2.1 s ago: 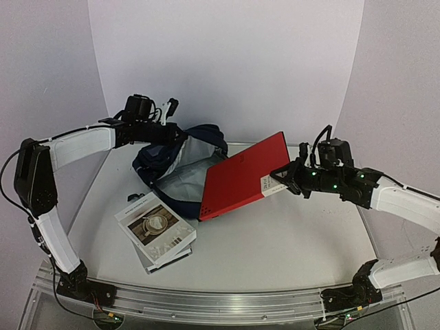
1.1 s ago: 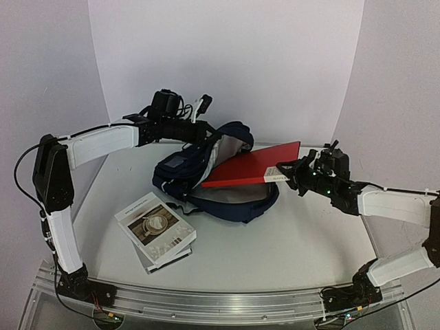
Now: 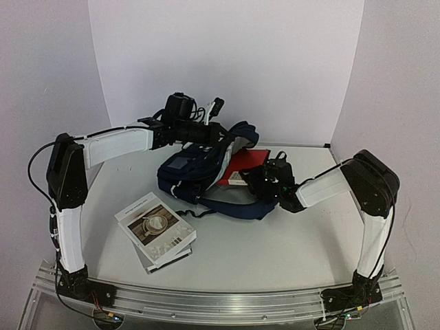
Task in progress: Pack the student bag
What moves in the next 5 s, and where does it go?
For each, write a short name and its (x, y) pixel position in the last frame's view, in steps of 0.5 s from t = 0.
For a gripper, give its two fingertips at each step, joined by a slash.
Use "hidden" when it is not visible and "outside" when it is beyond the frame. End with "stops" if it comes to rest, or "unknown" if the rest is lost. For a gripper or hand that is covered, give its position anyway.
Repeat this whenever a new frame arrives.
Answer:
navy backpack: (214, 174) (214, 175) (214, 177) (213, 177) (210, 177) (208, 176) (208, 176) (208, 175) (208, 175) (205, 173) (200, 172)
red book: (227, 168) (228, 171) (229, 174) (227, 175) (224, 175) (221, 175) (221, 174) (221, 173) (221, 173) (218, 173) (212, 175)
white book with coffee photo: (155, 228) (155, 228) (155, 228) (155, 228) (155, 228) (155, 228) (155, 228) (154, 227) (155, 225) (185, 208) (211, 199)
left gripper: (232, 135)/(230, 138) (232, 137)/(231, 139) (232, 138)/(231, 140) (230, 140)/(229, 142) (227, 142)/(225, 145) (224, 143)/(222, 146) (222, 142)/(220, 145) (221, 141)/(220, 144) (220, 141)/(219, 143) (208, 134)/(207, 136) (199, 129)/(197, 131)
right gripper: (239, 171)/(243, 181) (244, 178)/(246, 188) (249, 186)/(249, 196) (247, 186)/(249, 197) (239, 180)/(246, 191) (223, 187)/(234, 199) (192, 221)/(207, 233) (181, 228)/(195, 240) (181, 224)/(189, 234) (214, 200)/(219, 207) (238, 188)/(243, 195)

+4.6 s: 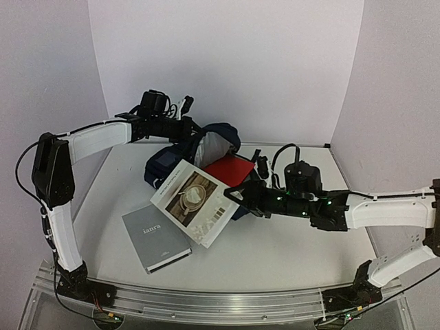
navy backpack: (203, 173) (198, 172) (196, 173) (198, 175) (199, 175) (201, 176) (203, 176) (203, 177) (203, 180) stops
red book: (217, 173) (210, 175) (206, 177) (205, 179) (206, 180) (208, 181) (210, 182) (210, 182) (210, 184) hidden hidden
white book with coffee photo: (195, 203) (217, 197) (228, 190) (222, 184) (215, 181) (211, 175) (206, 169) (205, 168) (206, 170) hidden hidden
left gripper: (204, 131)/(203, 134) (197, 128)/(195, 130) (193, 125)/(192, 128) (195, 122)/(193, 125) (198, 121)/(196, 124) (202, 124)/(201, 127) (207, 127)/(205, 130) (207, 130)/(206, 133) (202, 131)/(199, 139) (182, 136)/(179, 144) (163, 163)/(160, 170)
right gripper: (224, 192)/(229, 199) (243, 186)/(248, 193) (253, 179)/(258, 188) (247, 176)/(253, 187) (238, 174)/(244, 186) (231, 166)/(238, 179) (225, 159)/(231, 172) (234, 160)/(242, 174) (245, 155)/(251, 178) (231, 182)/(237, 200) (208, 204)/(217, 216)

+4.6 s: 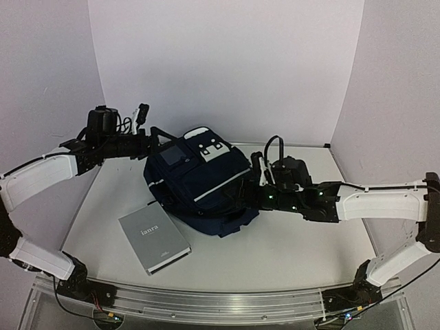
grey ianra book: (155, 237) (154, 237) (154, 238) (153, 238) (153, 235) (153, 233) (156, 223) (170, 204) (191, 180) (218, 163) (254, 156)
left gripper: (176, 138)/(174, 144) (160, 170)/(156, 177) (144, 201)/(139, 209) (130, 225)/(125, 233) (128, 217)/(125, 222) (128, 212)/(127, 216) (131, 200)/(130, 204) (136, 190)/(135, 194) (142, 182)/(141, 186) (162, 181)/(160, 185) (202, 189)/(196, 197)
right gripper: (226, 190)/(232, 206) (204, 208)/(213, 219) (181, 225)/(195, 232) (163, 238)/(180, 242) (166, 231)/(181, 239) (169, 224)/(183, 234) (170, 219)/(183, 229) (181, 202)/(192, 211) (200, 175)/(208, 183) (225, 157)/(231, 163) (259, 151)/(264, 157)

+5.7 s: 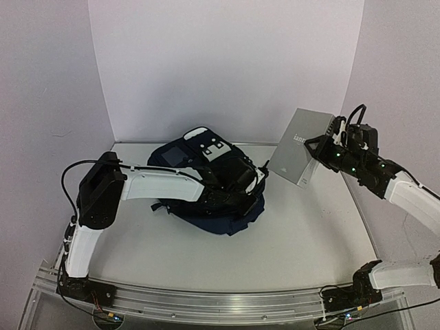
navy backpack: (205, 180) (205, 180) (205, 180) (204, 178) (203, 176) (204, 178) (206, 179) (200, 177) (194, 175) (196, 178) (197, 179)
red book: hidden hidden hidden hidden (211, 181) (210, 183) (211, 187) (204, 186) (197, 184) (199, 186) (200, 188)
white book with coffee photo: hidden hidden hidden hidden (208, 169) (209, 171) (211, 172) (204, 170) (197, 170) (200, 171) (201, 172)
grey ianra book: (302, 147) (302, 150) (299, 155) (285, 170) (268, 182) (247, 188) (238, 191) (226, 183) (216, 184) (218, 186) (220, 188)
left gripper: (256, 200)/(244, 212) (255, 201)/(247, 210) (251, 195)/(247, 200) (240, 164)/(237, 168) (232, 140)/(229, 144) (232, 139)/(229, 142) (230, 139)/(228, 142) (227, 141)/(225, 145) (226, 145)/(224, 149) (223, 144)/(221, 147) (222, 143)/(220, 146)
right gripper: (305, 142)/(309, 148) (305, 145)/(309, 152) (302, 150)/(306, 156) (290, 163)/(296, 170) (275, 174)/(281, 183) (255, 181)/(261, 192) (245, 186)/(252, 197) (230, 179)/(237, 191) (221, 177)/(227, 190) (223, 177)/(231, 190) (236, 183)/(246, 197)

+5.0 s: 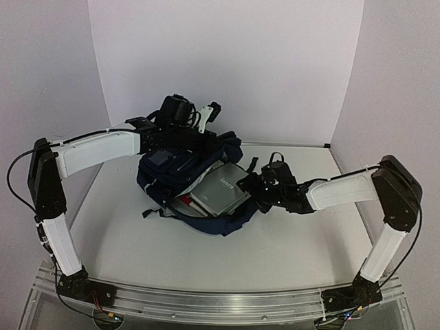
navy backpack: (197, 179) (196, 179) (190, 178) (188, 179) (188, 182) (188, 183) (188, 183) (188, 183) (189, 182) (195, 174) (196, 174)
grey ianra book: (220, 188) (217, 188) (197, 189) (199, 189) (202, 191) (203, 192) (203, 192) (203, 192) (203, 191) (209, 183) (209, 182)
left gripper: (222, 143)/(220, 146) (222, 143)/(220, 146) (219, 146)/(217, 149) (218, 162)/(216, 165) (215, 166)/(212, 170) (201, 166)/(196, 174) (161, 168)/(154, 179) (153, 193)/(144, 204) (148, 196)/(141, 208) (167, 208)/(164, 212) (172, 205)/(170, 208)
right gripper: (236, 183)/(247, 197) (228, 192)/(232, 197) (206, 199)/(210, 203) (204, 197)/(208, 201) (234, 181)/(238, 188) (248, 181)/(251, 189) (239, 183)/(242, 194) (224, 194)/(228, 205) (225, 195)/(227, 201) (238, 180)/(240, 185) (239, 179)/(241, 184)

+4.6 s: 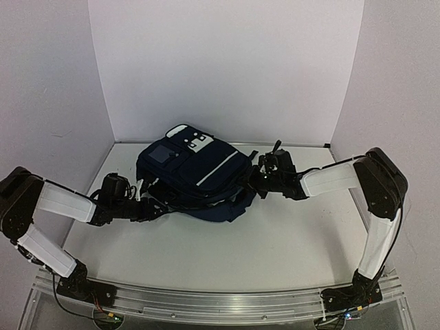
left gripper: (168, 209)/(166, 212) (173, 204)/(171, 208) (177, 201)/(175, 205) (180, 206)/(178, 209) (179, 206)/(176, 209) (175, 205)/(173, 208) (175, 203)/(173, 206) (194, 209)/(192, 212) (226, 206)/(224, 210) (218, 203)/(216, 210) (201, 201)/(199, 211)
right gripper: (239, 179)/(241, 184) (239, 179)/(241, 184) (239, 179)/(241, 184) (239, 179)/(241, 184) (239, 179)/(241, 184) (239, 179)/(241, 184) (239, 179)/(241, 184) (239, 179)/(241, 184) (239, 178)/(241, 182) (234, 187)/(236, 191) (227, 198)/(230, 203)

